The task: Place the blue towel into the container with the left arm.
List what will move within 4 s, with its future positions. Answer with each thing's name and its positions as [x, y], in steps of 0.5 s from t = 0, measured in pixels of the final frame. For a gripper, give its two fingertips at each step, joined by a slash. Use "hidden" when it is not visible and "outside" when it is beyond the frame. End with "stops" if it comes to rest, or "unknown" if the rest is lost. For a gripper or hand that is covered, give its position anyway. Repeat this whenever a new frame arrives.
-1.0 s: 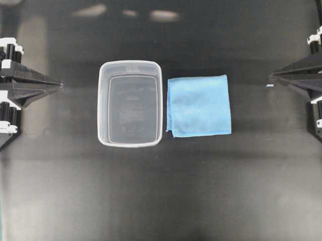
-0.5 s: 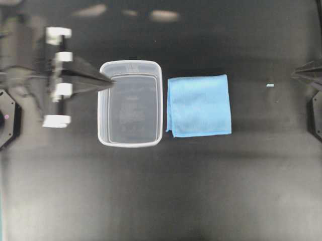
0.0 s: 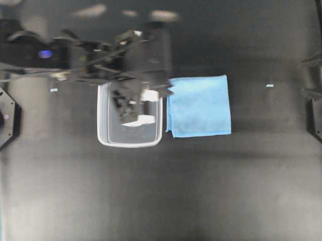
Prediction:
blue towel: [199, 106] [199, 106] [199, 106] [204, 102] [183, 91] [150, 97] [136, 102] [134, 110] [134, 110]
robot's left gripper: [174, 80]/[175, 93] [210, 79]/[213, 114] [198, 96]/[200, 126] [200, 107]/[200, 112] [185, 85]/[185, 90] [135, 92]/[135, 97] [132, 88]/[133, 105] [134, 73]/[137, 108] [112, 59]/[115, 98]
robot's right gripper: [309, 96]/[303, 60] [310, 101]/[303, 57] [313, 100]/[306, 55] stops

